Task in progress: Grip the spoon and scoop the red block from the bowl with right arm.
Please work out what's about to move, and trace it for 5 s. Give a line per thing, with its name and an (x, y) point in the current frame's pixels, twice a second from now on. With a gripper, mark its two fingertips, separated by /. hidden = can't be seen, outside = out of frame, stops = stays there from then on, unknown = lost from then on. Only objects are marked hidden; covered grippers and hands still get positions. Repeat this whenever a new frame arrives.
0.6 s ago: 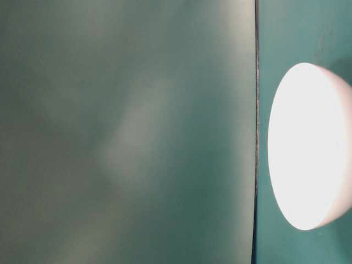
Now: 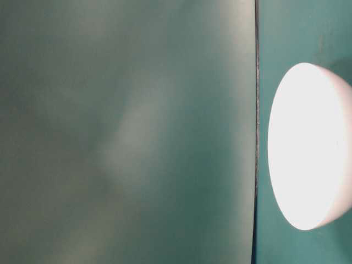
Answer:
red plastic spoon: hidden hidden hidden hidden hidden hidden hidden hidden hidden (283, 24) (185, 58)

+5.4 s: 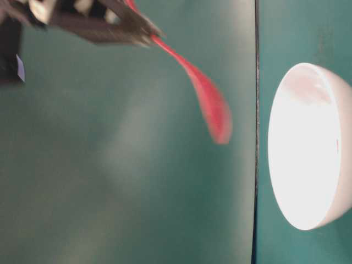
red plastic spoon: (197, 80) (270, 72) (290, 85) (298, 92) (303, 112) (303, 137) (309, 129) (291, 98) (218, 115) (147, 119) (112, 112)
small red block: (341, 146) (341, 146) (341, 146) (340, 151) (337, 173) (329, 196) (329, 180) (300, 143) (216, 157) (142, 162) (106, 154)
black robot gripper: (151, 44)/(162, 35) (220, 50)/(222, 43) (242, 61)/(243, 56) (253, 69)/(254, 65) (264, 90)/(265, 86) (267, 113)/(268, 109) (278, 99)/(279, 96) (264, 55)/(269, 51) (195, 65)/(201, 61) (122, 70)/(131, 65) (90, 67)/(100, 63)

